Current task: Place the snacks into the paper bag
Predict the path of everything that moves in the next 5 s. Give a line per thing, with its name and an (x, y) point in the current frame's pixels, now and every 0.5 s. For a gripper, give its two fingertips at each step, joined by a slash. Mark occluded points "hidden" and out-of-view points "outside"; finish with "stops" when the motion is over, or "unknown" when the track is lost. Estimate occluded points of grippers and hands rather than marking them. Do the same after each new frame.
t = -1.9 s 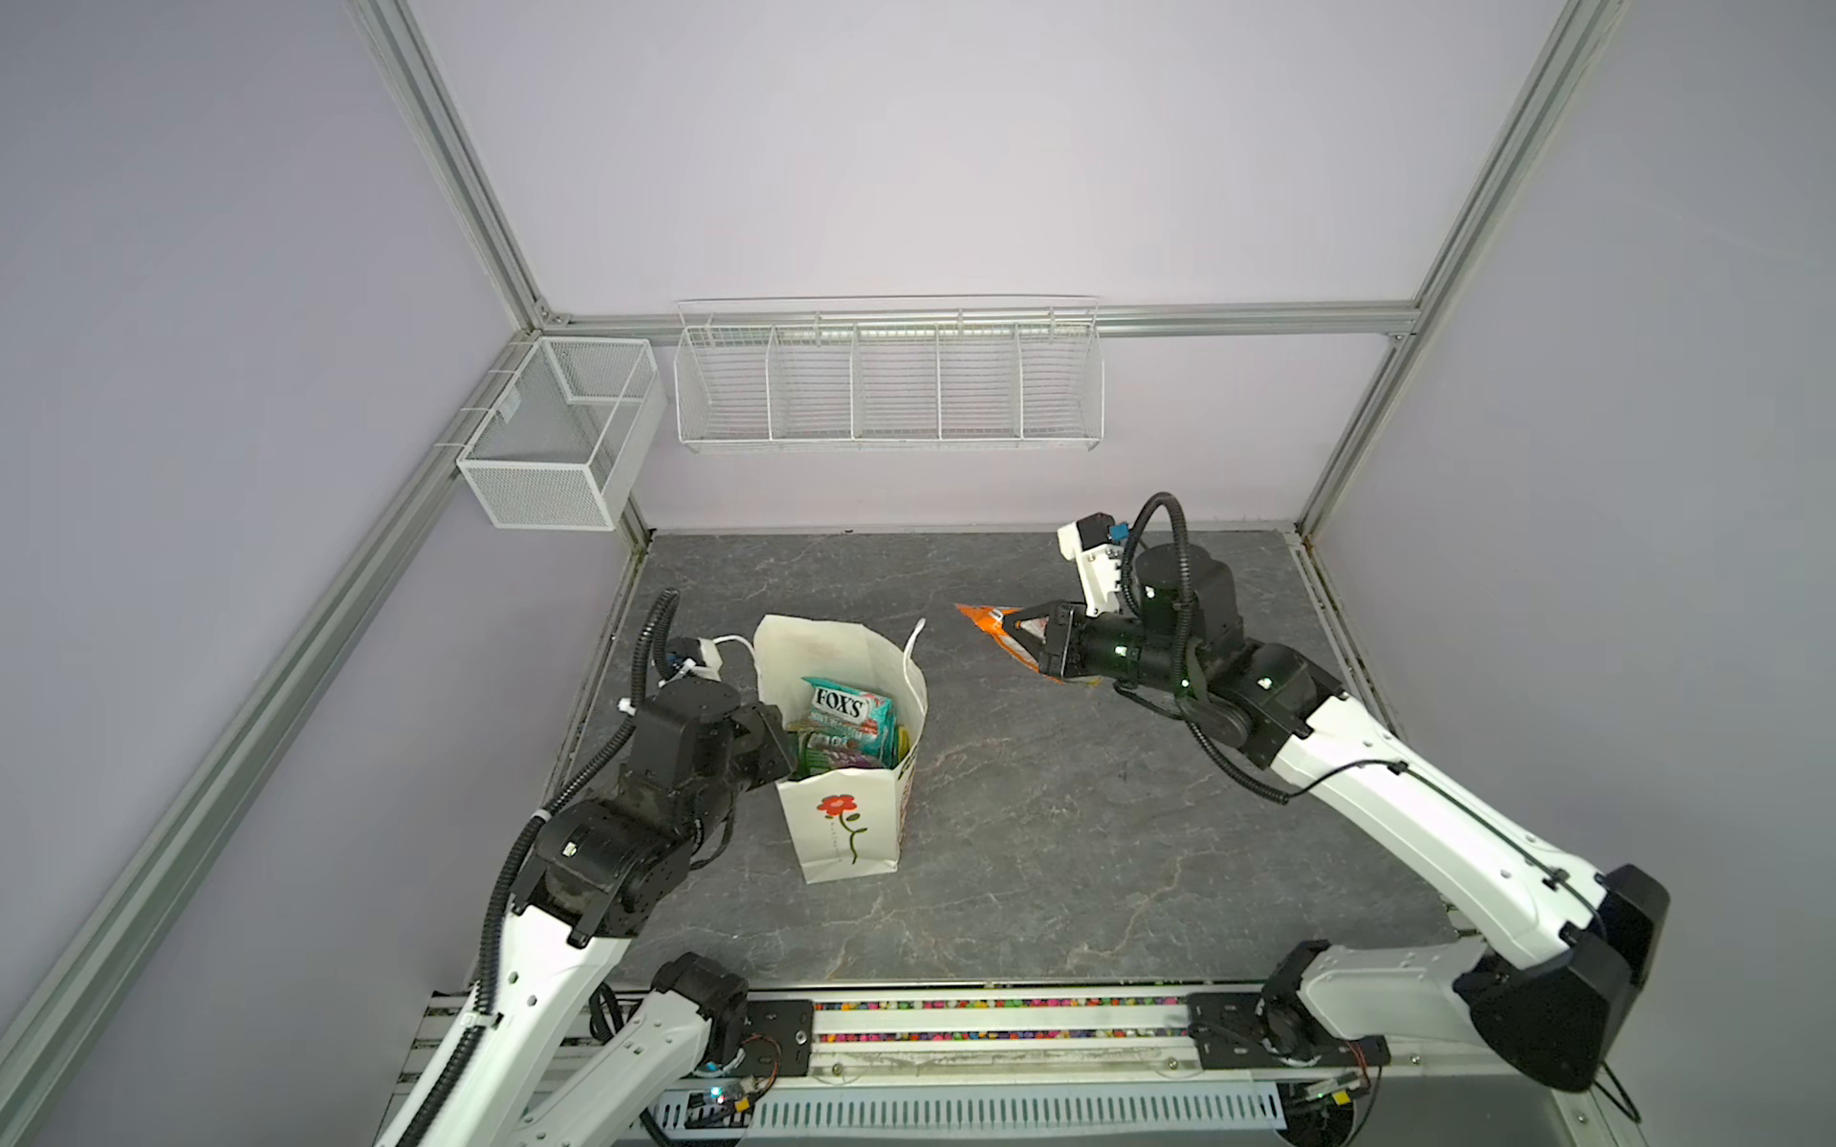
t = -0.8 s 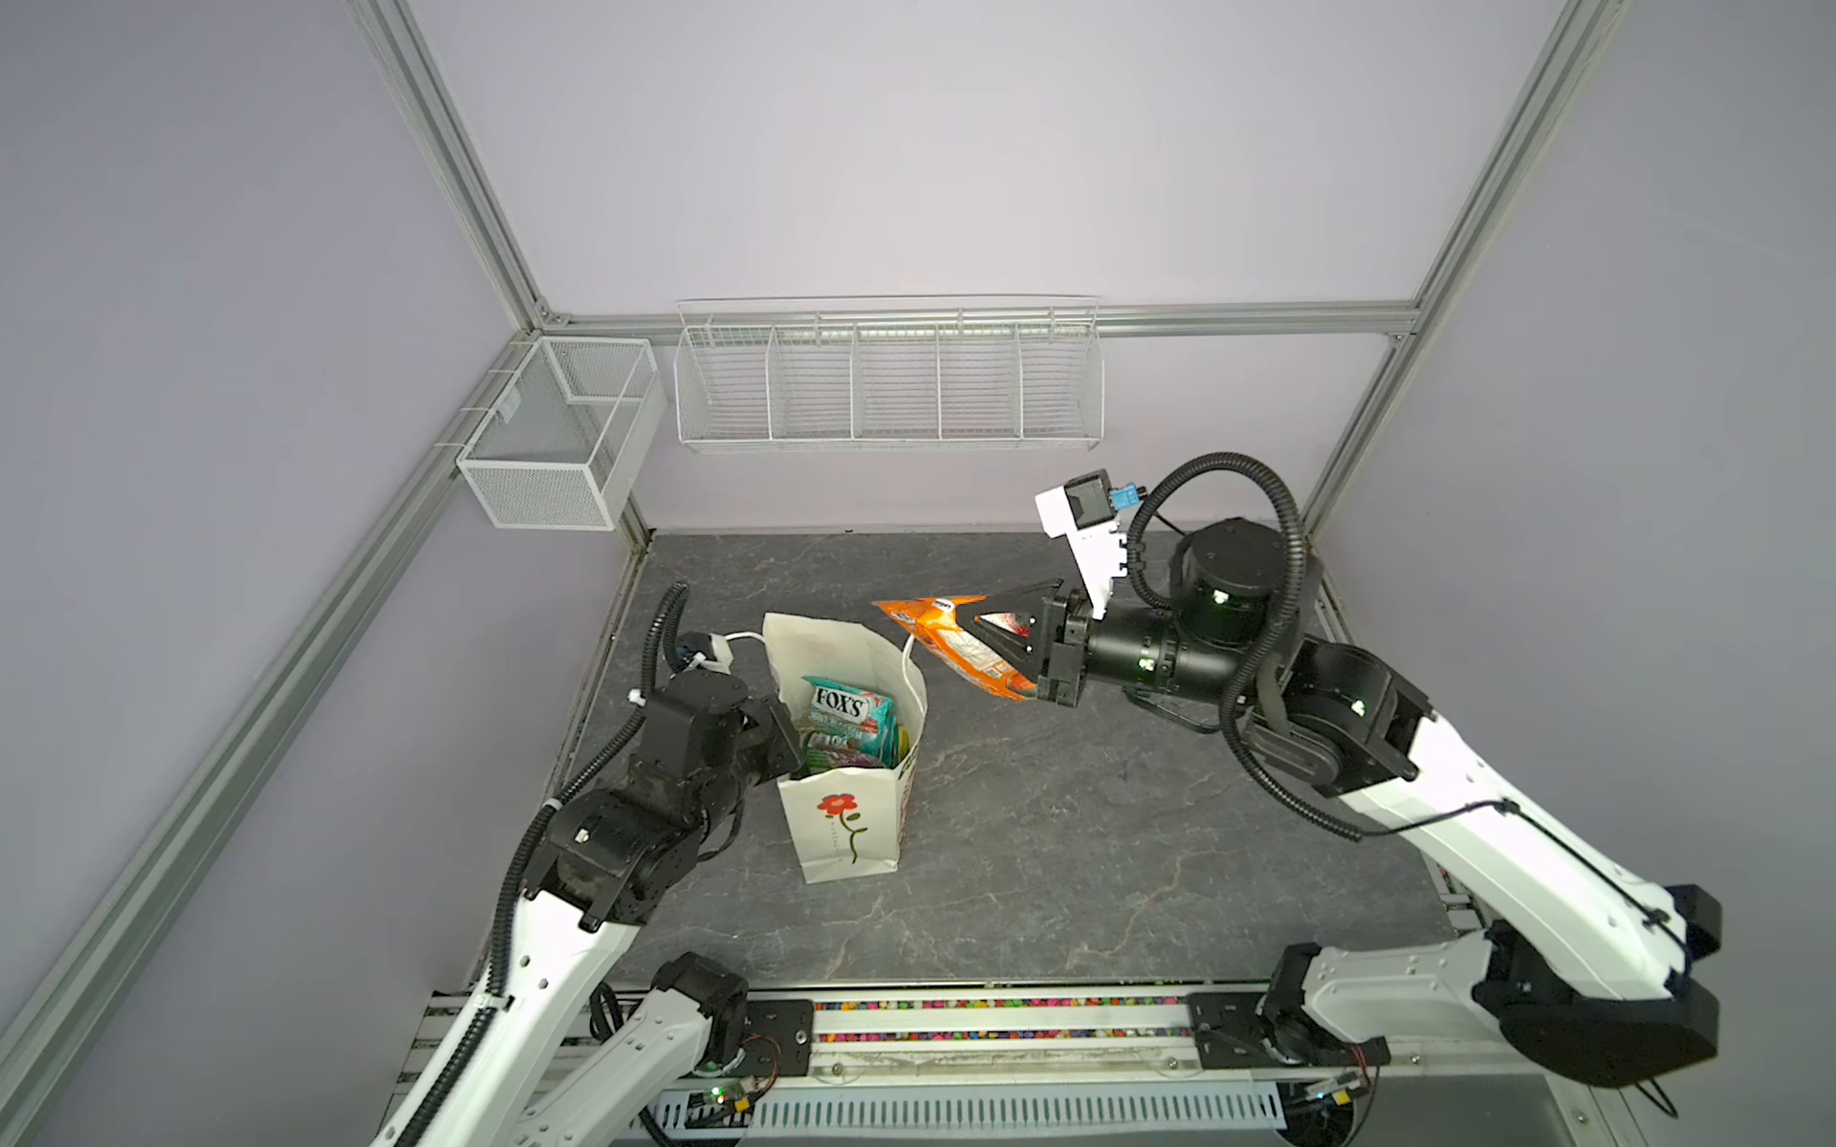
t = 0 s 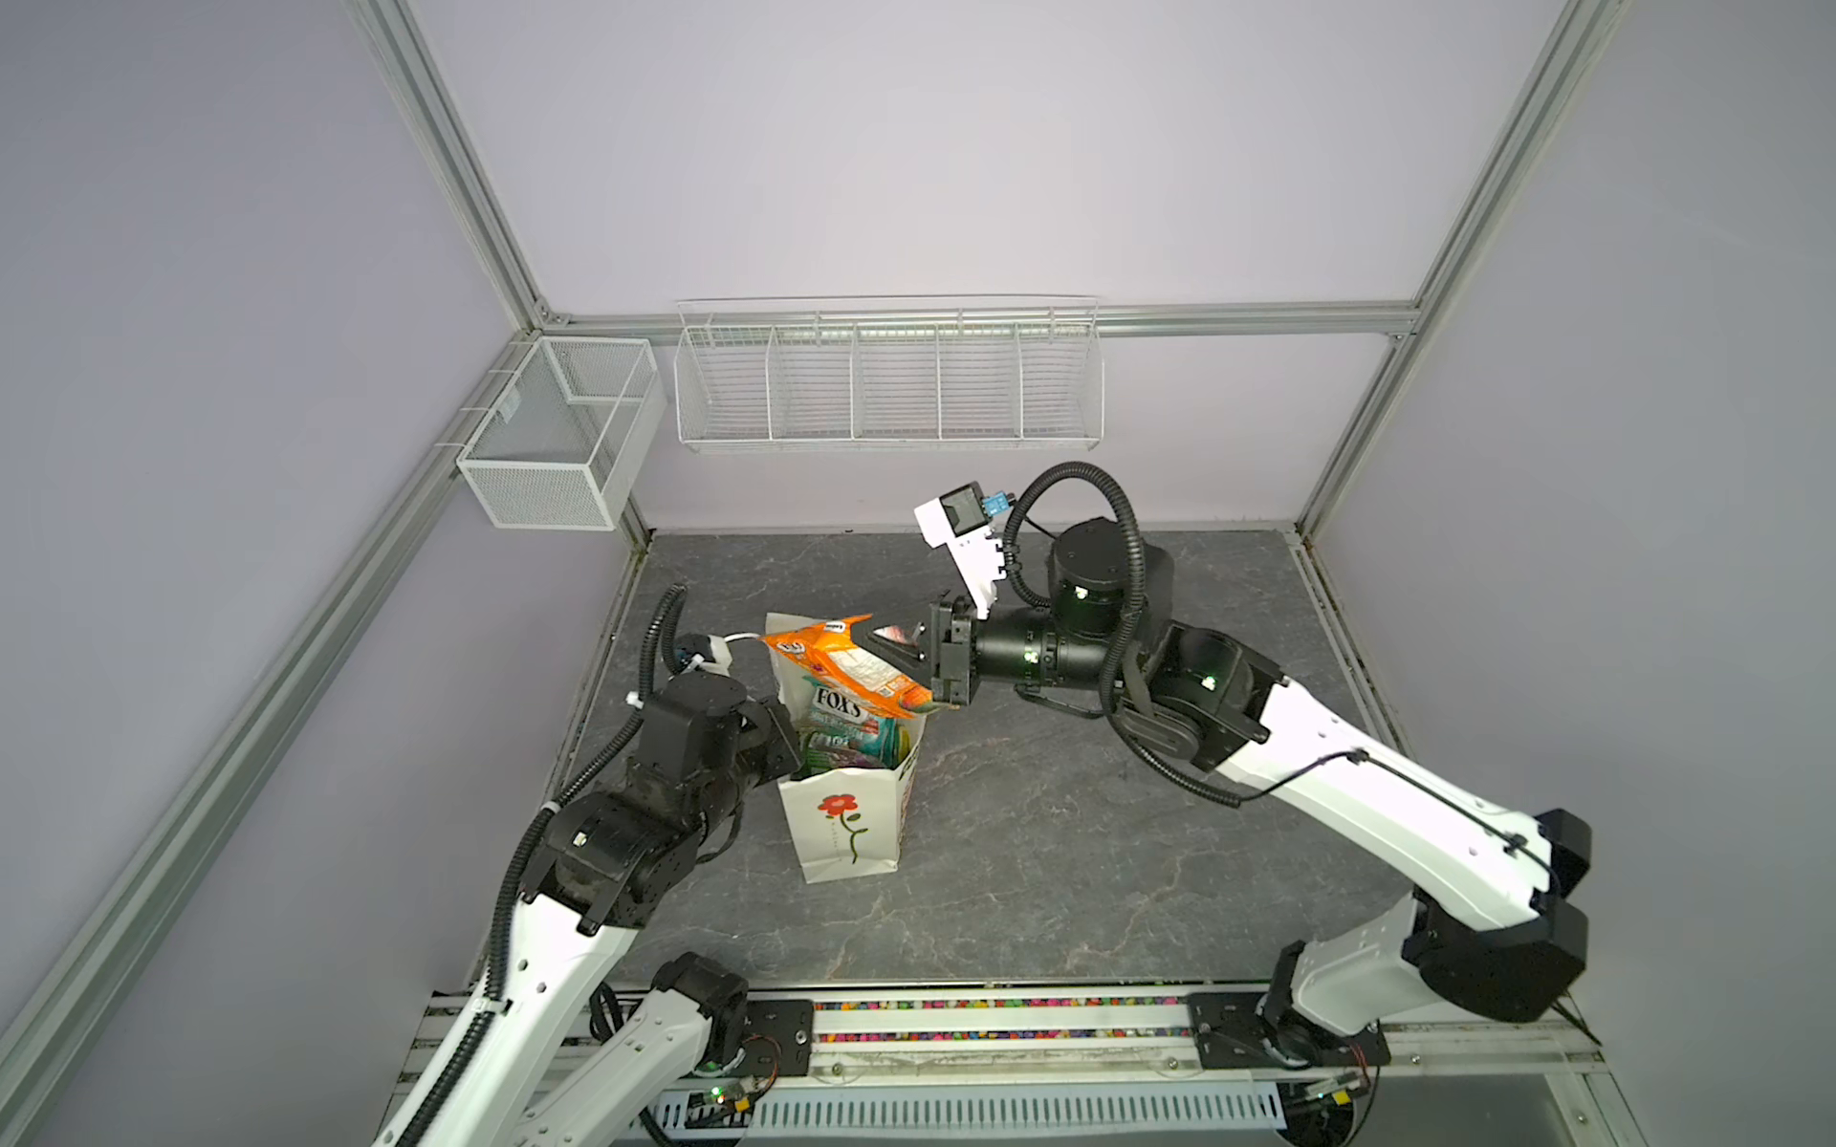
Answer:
orange snack packet: (852, 662) (832, 660) (829, 660) (830, 662) (832, 666) (850, 679) (880, 696) (882, 700) (877, 700) (884, 691) (914, 680)
white paper bag with red flower: (843, 746) (843, 746) (845, 746) (849, 744) (852, 743) (852, 743) (852, 743) (852, 743) (849, 743) (862, 729) (899, 712)
teal Fox's candy packet: (849, 720) (849, 720) (849, 720) (852, 720) (855, 720) (851, 718) (845, 715) (843, 714) (840, 714) (853, 700) (889, 684)
robot's left gripper: (781, 714)/(785, 712) (782, 714)/(785, 712) (782, 714)/(785, 712) (778, 716)/(781, 715) (778, 716)/(780, 715) (778, 716)/(780, 715) (778, 716)/(780, 715) (779, 715)/(782, 714) (788, 710)/(790, 709) (799, 696)/(801, 695) (854, 662)/(857, 661)
robot's right gripper: (851, 633)/(854, 630) (832, 628)/(836, 626) (828, 627)/(832, 626) (826, 632)/(830, 631) (829, 633)/(833, 632) (818, 639)/(832, 637) (825, 636)/(864, 624) (908, 630)/(962, 619) (894, 651)/(910, 648) (927, 632)/(930, 632) (1003, 592)/(1006, 591)

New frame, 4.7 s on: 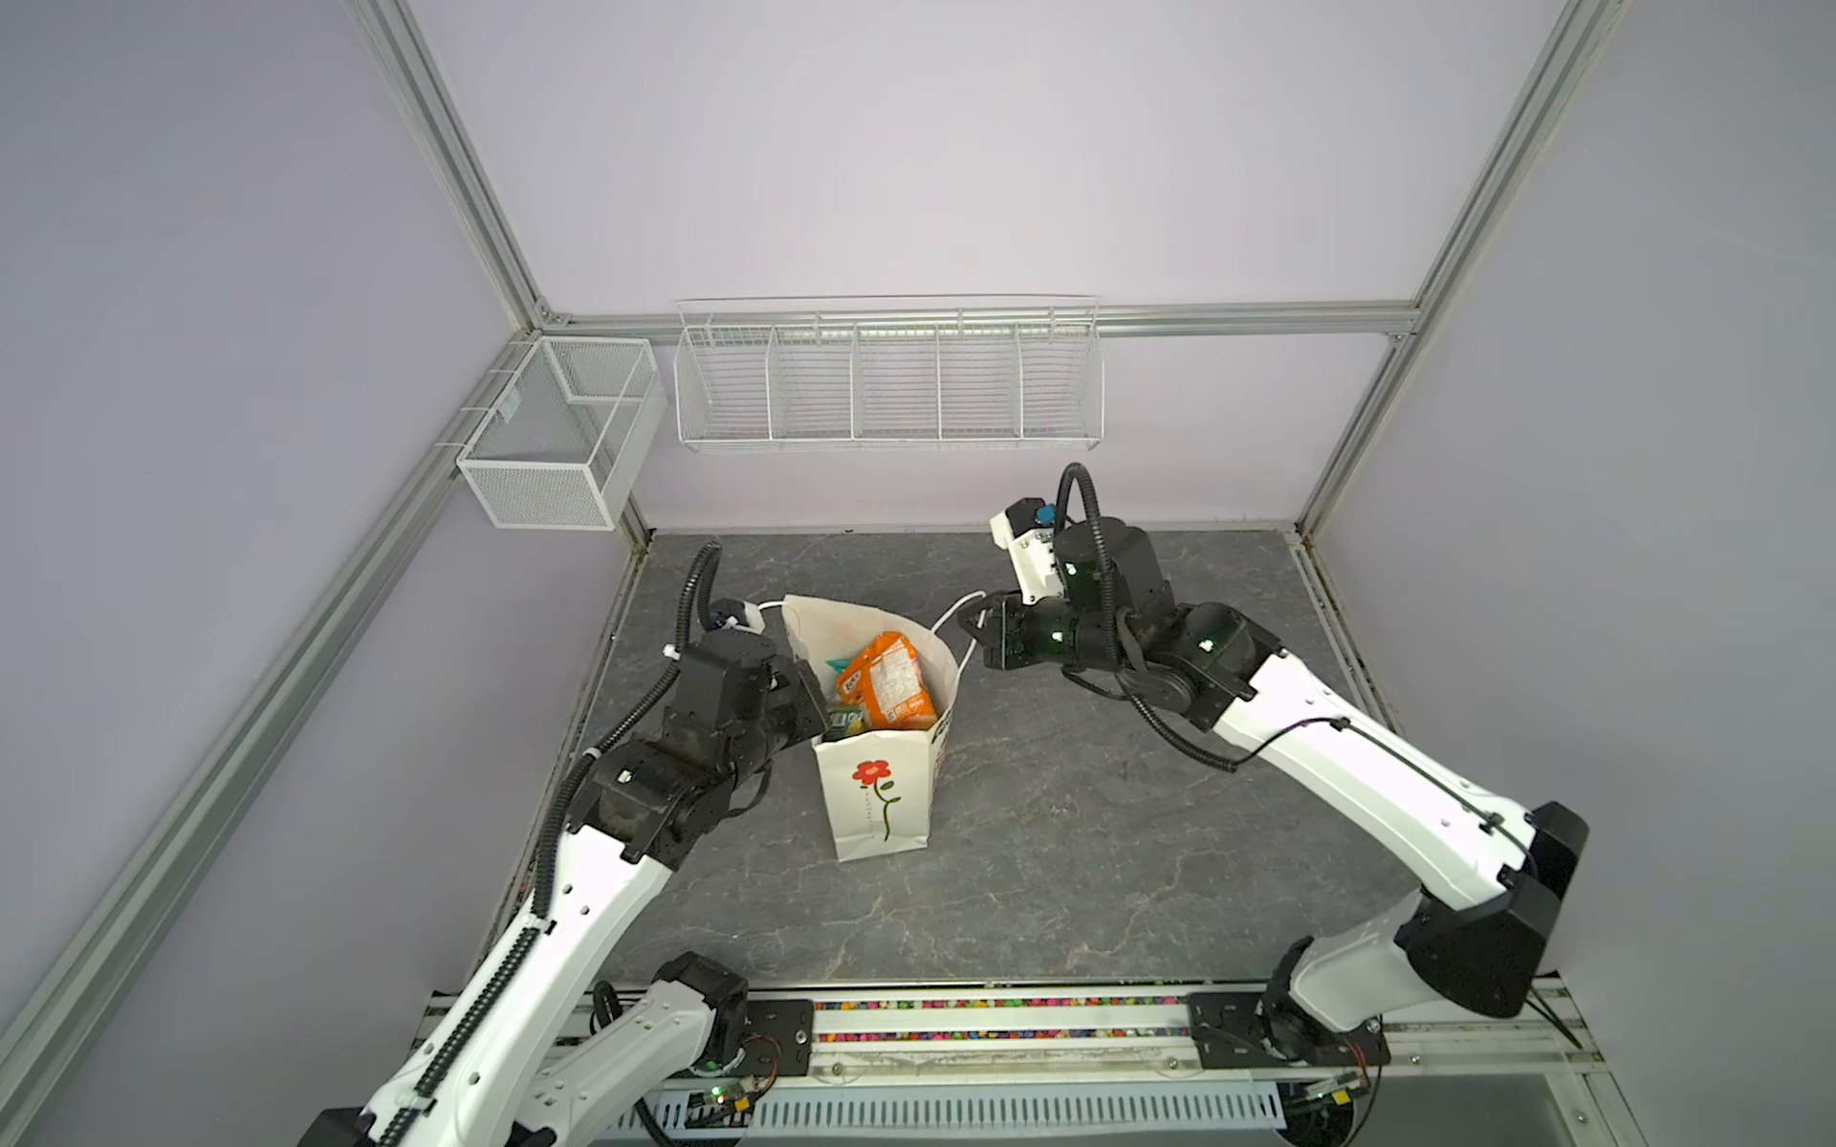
orange snack packet: (889, 685) (930, 677) (971, 669) (1004, 662) stops
white paper bag with red flower: (872, 720) (916, 707) (960, 695) (995, 685) stops
teal Fox's candy packet: (863, 691) (906, 680) (950, 669) (984, 660) stops
robot's left gripper: (812, 683)/(814, 682) (886, 650)/(888, 650) (922, 639)/(924, 638) (888, 634)/(931, 621) (845, 629)/(892, 618) (802, 652)/(853, 644) (783, 675)/(834, 667) (768, 683)/(821, 676) (747, 694)/(801, 685) (728, 711)/(781, 702) (716, 718)/(770, 708)
robot's right gripper: (960, 615)/(963, 615) (1034, 584)/(1038, 584) (1074, 581)/(1089, 582) (1049, 589)/(1112, 590) (1074, 603)/(1135, 596) (1098, 636)/(1161, 622) (1119, 678)/(1186, 659) (1150, 707)/(1220, 687) (1164, 716)/(1237, 699) (1181, 734)/(1255, 721) (1192, 749)/(1267, 739)

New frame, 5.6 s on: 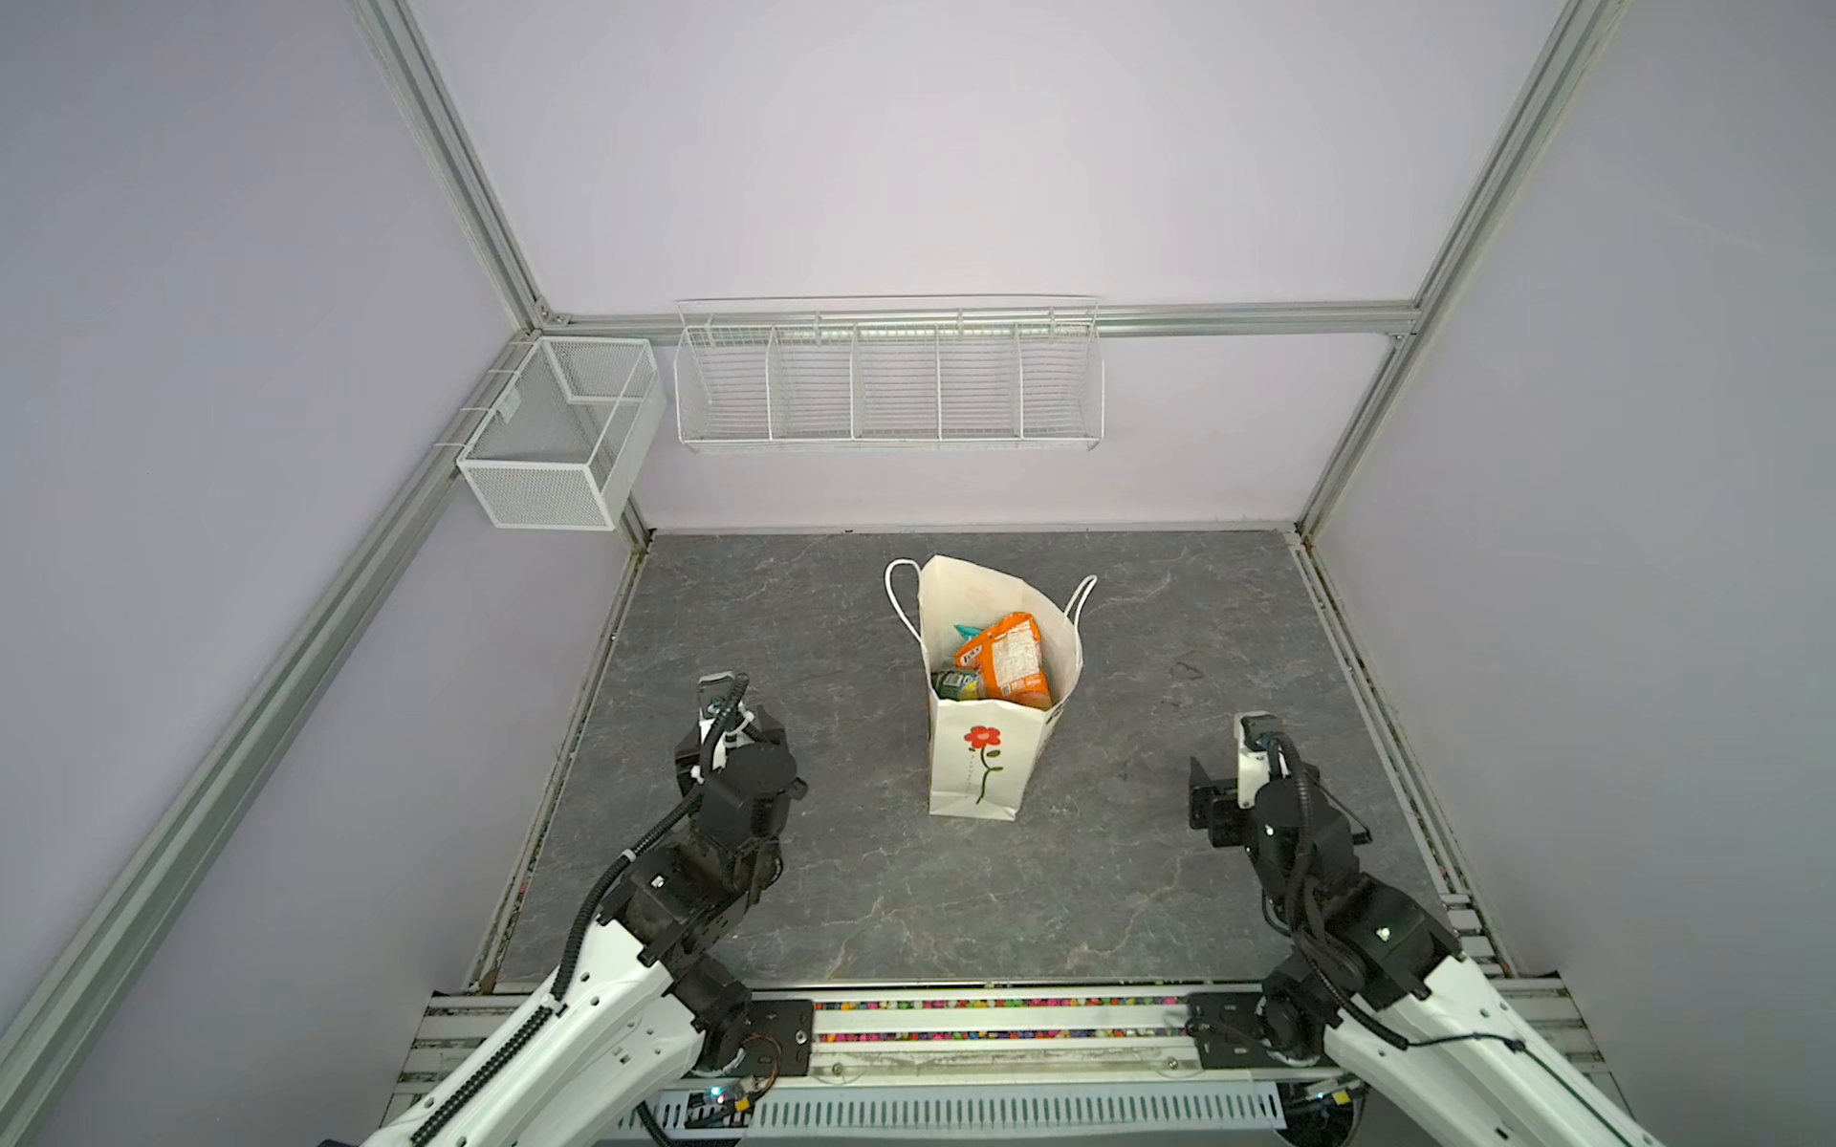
robot's left gripper: (703, 723)/(758, 711) (693, 732)/(751, 718) (687, 745)/(756, 728) (668, 748)/(754, 723) (668, 752)/(752, 727) (650, 769)/(732, 737) (654, 770)/(735, 740) (660, 764)/(741, 738) (651, 762)/(730, 733) (654, 751)/(732, 719) (650, 747)/(727, 711)
robot's right gripper: (1195, 760)/(1270, 754) (1211, 757)/(1288, 756) (1216, 761)/(1293, 762) (1224, 758)/(1302, 762) (1240, 762)/(1319, 773) (1231, 767)/(1307, 775) (1231, 757)/(1305, 767) (1230, 755)/(1303, 766) (1236, 747)/(1310, 760) (1241, 731)/(1314, 747) (1244, 725)/(1317, 744)

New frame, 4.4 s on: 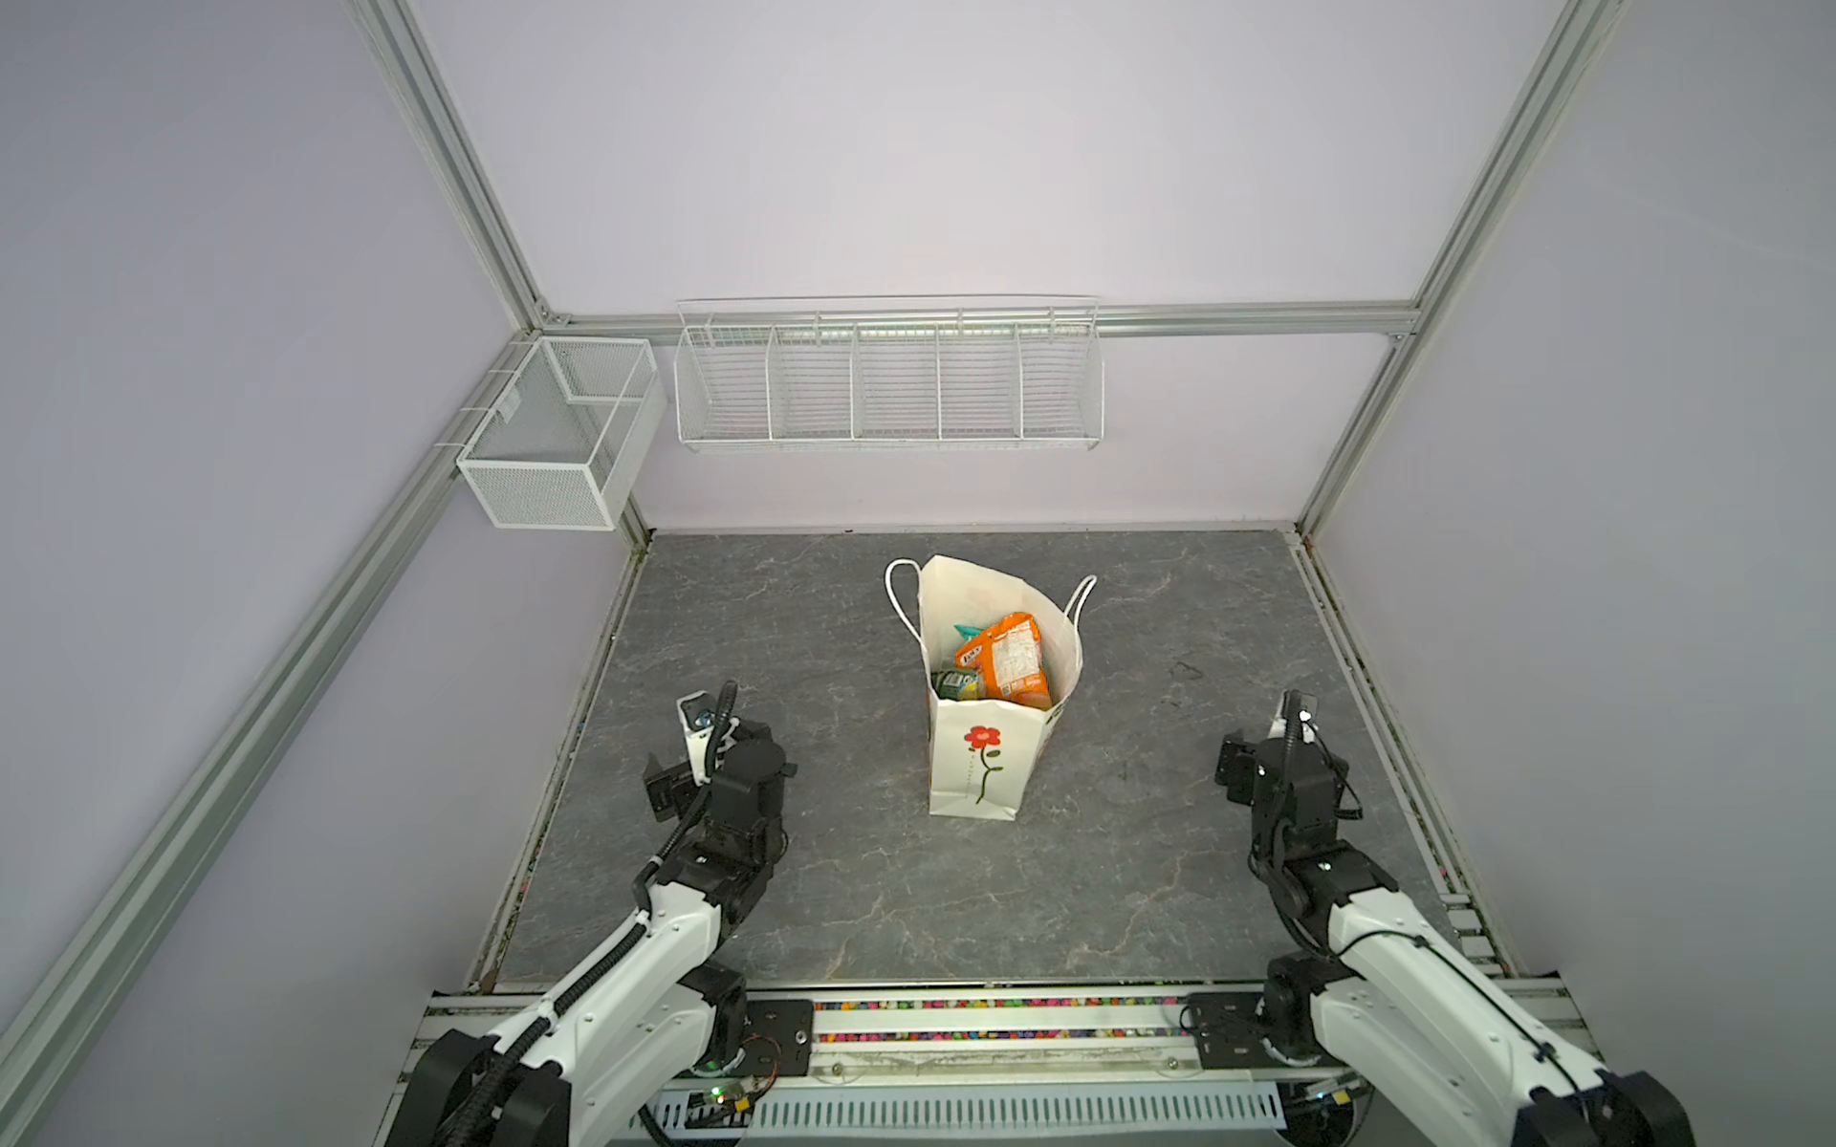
robot's right gripper: (1241, 733)/(1314, 749) (1244, 725)/(1317, 744) (1247, 724)/(1320, 745) (1250, 723)/(1323, 744) (1238, 717)/(1311, 731) (1231, 709)/(1304, 721) (1208, 711)/(1278, 717) (1203, 705)/(1273, 709) (1200, 703)/(1270, 706) stops

